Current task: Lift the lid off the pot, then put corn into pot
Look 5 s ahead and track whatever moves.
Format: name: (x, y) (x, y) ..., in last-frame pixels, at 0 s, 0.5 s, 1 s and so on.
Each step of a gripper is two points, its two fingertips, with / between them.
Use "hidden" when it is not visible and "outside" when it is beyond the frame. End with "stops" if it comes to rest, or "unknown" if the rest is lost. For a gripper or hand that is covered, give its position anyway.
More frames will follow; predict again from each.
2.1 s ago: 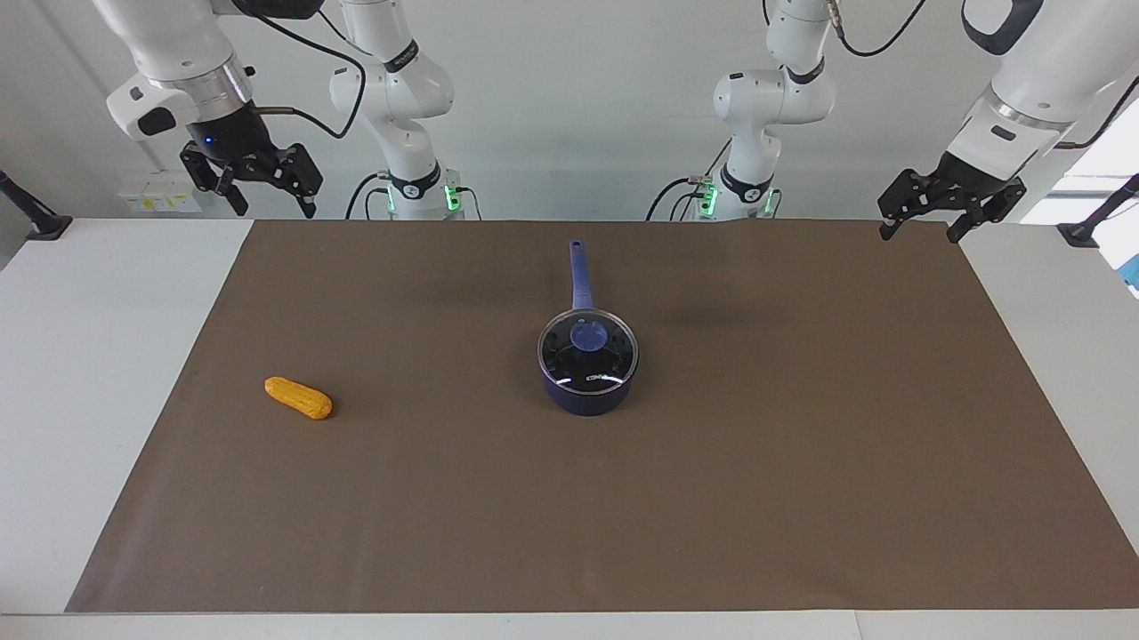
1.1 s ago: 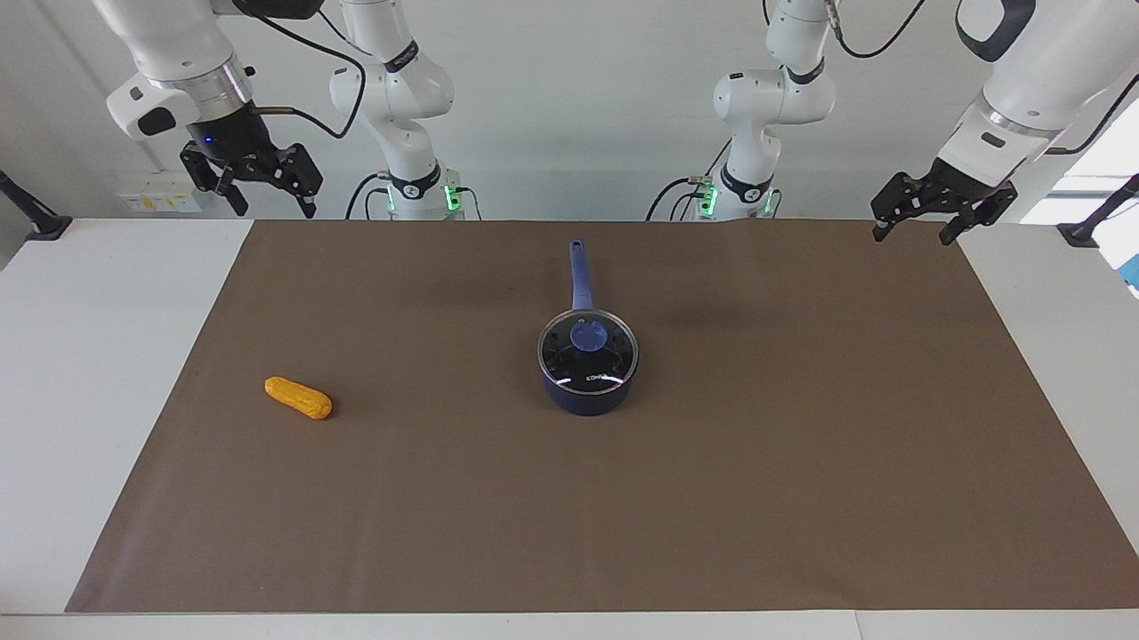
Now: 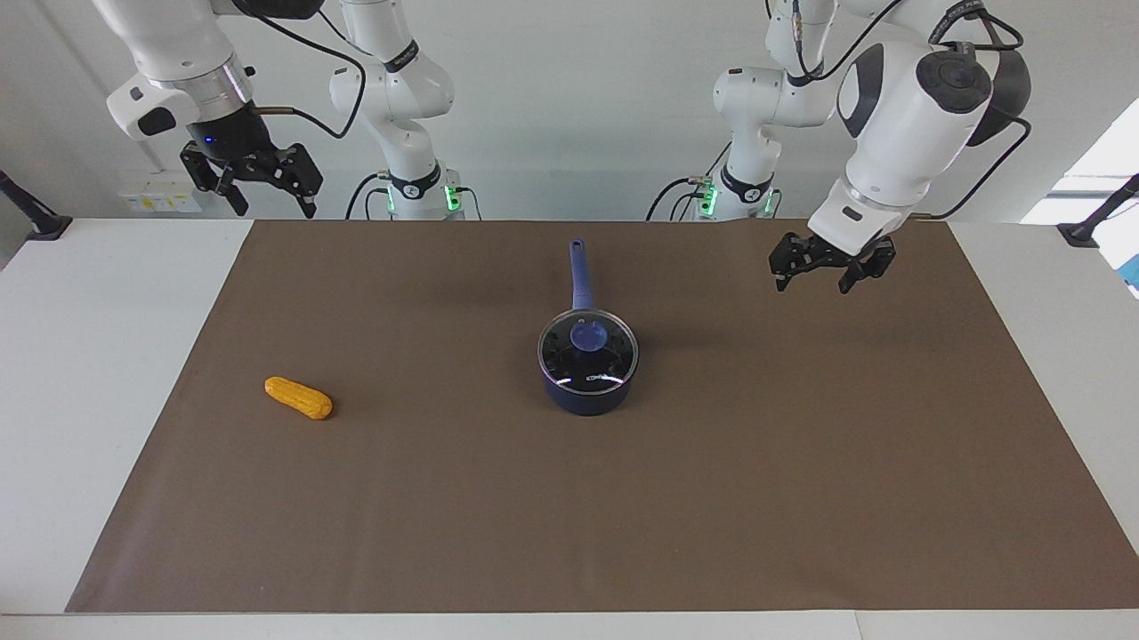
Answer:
yellow corn cob: (299, 396) (299, 396) (299, 396) (299, 396) (299, 396) (299, 396) (299, 398) (297, 401) (278, 393) (257, 357) (251, 304)
robot's left gripper: (784, 287)/(842, 289) (730, 307)/(786, 305) (660, 325)/(713, 318) (599, 334)/(648, 322) (561, 354)/(608, 338) (561, 360)/(607, 343) (568, 355)/(615, 341) (573, 351)/(620, 338) (571, 351)/(617, 338) stops
robot's right gripper: (246, 211)/(309, 213) (253, 218)/(318, 215) (266, 287)/(323, 276) (252, 358)/(302, 333) (261, 395)/(302, 363) (269, 410)/(308, 375) (280, 419)/(317, 383) (293, 411)/(309, 396) (270, 404)/(291, 392) (251, 367)/(276, 359) (238, 306)/(264, 301)

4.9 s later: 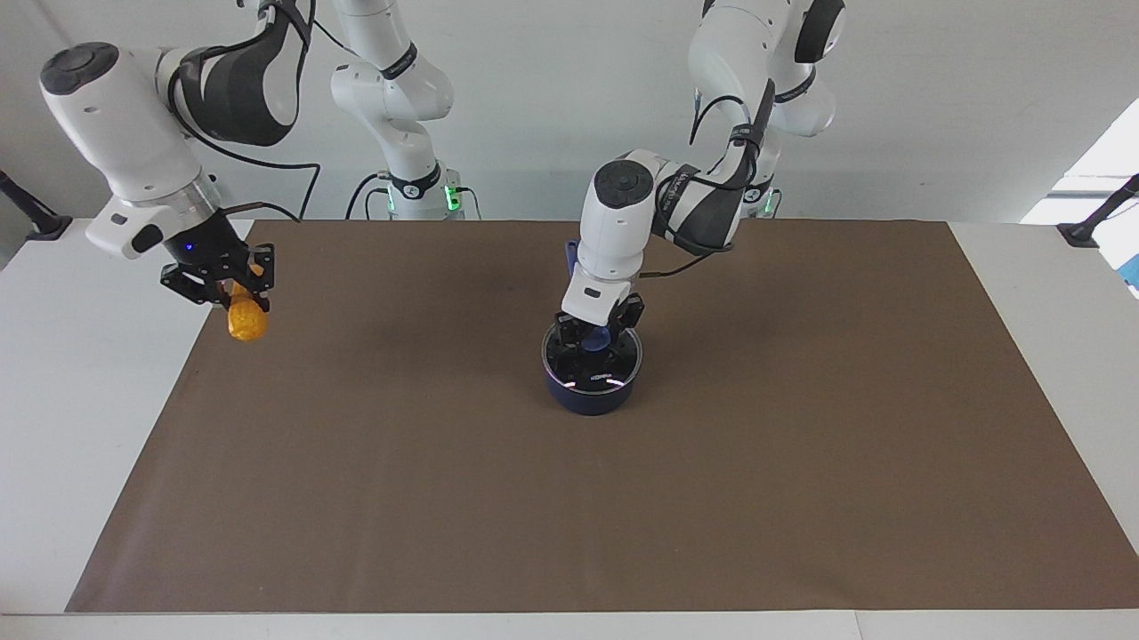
yellow corn cob: (246, 306) (284, 297) (353, 295) (468, 311) (545, 334) (579, 344) (591, 353) (591, 358) (591, 365) stops
glass lid with blue knob: (593, 352) (600, 347) (667, 349) (760, 358) (825, 364) (854, 367) (857, 373) stops
robot's left gripper: (577, 351)/(609, 342) (582, 341)/(615, 331) (649, 342)/(685, 335) (748, 356)/(786, 354) (832, 358)/(868, 360) (866, 360)/(900, 362) (849, 369)/(882, 371) (845, 372)/(877, 373) (844, 370)/(892, 373) (871, 358)/(924, 362) (877, 320)/(935, 322)
robot's right gripper: (238, 313)/(264, 307) (279, 297)/(305, 295) (341, 294)/(366, 293) (476, 312)/(499, 312) (544, 343)/(566, 343) (586, 347)/(607, 346) (579, 353)/(600, 352) (580, 359)/(600, 357) (578, 367)/(598, 365) (579, 368)/(601, 366) (565, 366)/(614, 361)

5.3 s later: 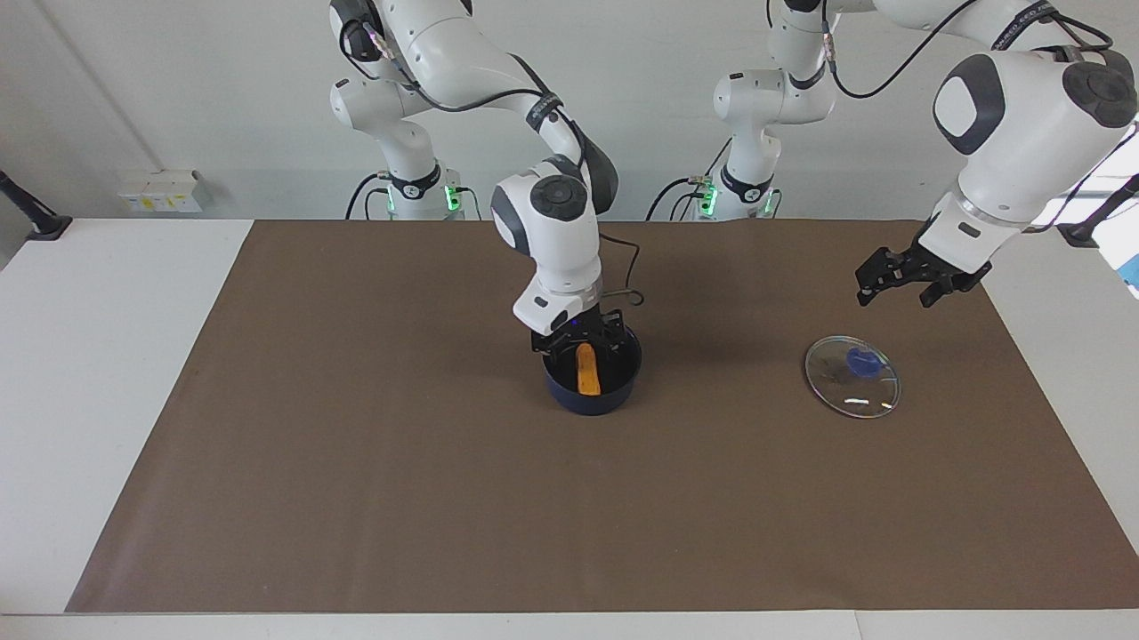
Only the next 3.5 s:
robot's left gripper: (866, 301)/(924, 302) (875, 269)/(935, 270) (881, 250)/(941, 251) stops
robot's right gripper: (555, 360)/(606, 356) (467, 321)/(524, 323) (365, 287)/(423, 292) (333, 263)/(392, 264) (314, 256)/(373, 257) (275, 204)/(338, 209) (231, 191)/(297, 191) (244, 194)/(310, 193)

